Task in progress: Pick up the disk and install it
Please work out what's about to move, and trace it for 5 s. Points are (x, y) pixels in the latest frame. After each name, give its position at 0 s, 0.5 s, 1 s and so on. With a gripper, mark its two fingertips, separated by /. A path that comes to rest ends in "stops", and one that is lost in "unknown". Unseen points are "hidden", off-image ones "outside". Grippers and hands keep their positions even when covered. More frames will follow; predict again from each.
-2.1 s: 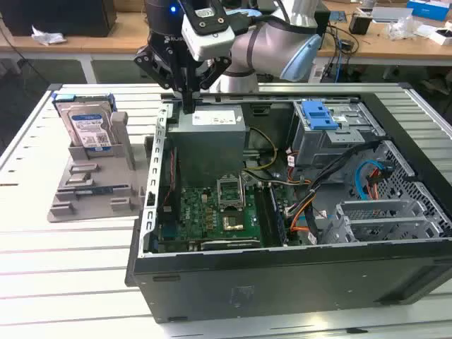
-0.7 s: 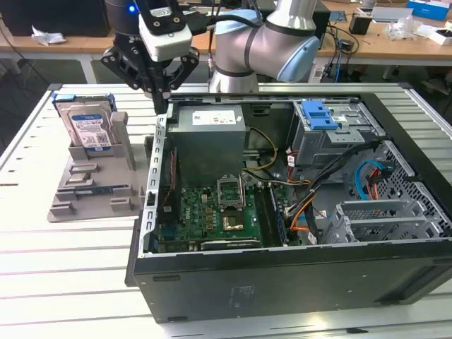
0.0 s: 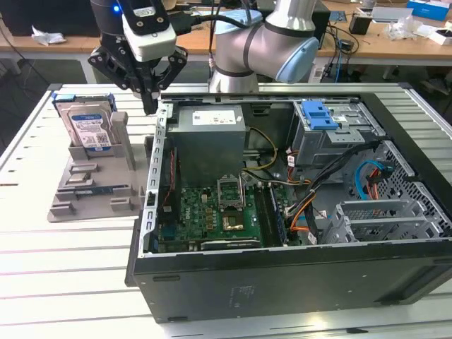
black two-finger gripper: (148, 114)/(154, 112) (139, 114)/(145, 112) (133, 114)/(139, 112) (126, 114)/(132, 112) (122, 114)/(127, 112) (116, 114)/(122, 112) (111, 114)/(116, 112) (105, 114)/(111, 112) (93, 112)/(99, 110) (82, 110)/(87, 108) (71, 109)/(76, 107)

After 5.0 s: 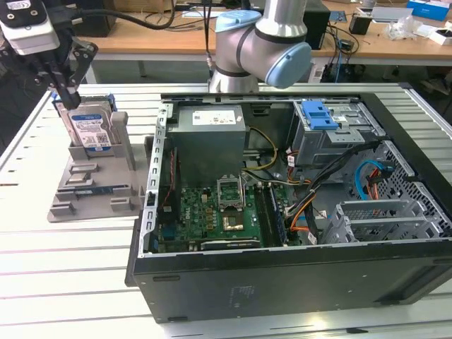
black two-finger gripper: (71, 109)/(76, 107) (65, 109)/(71, 107) (60, 108)/(66, 106) (59, 105)/(65, 103) (60, 101)/(65, 99) (58, 97)/(64, 95) stops

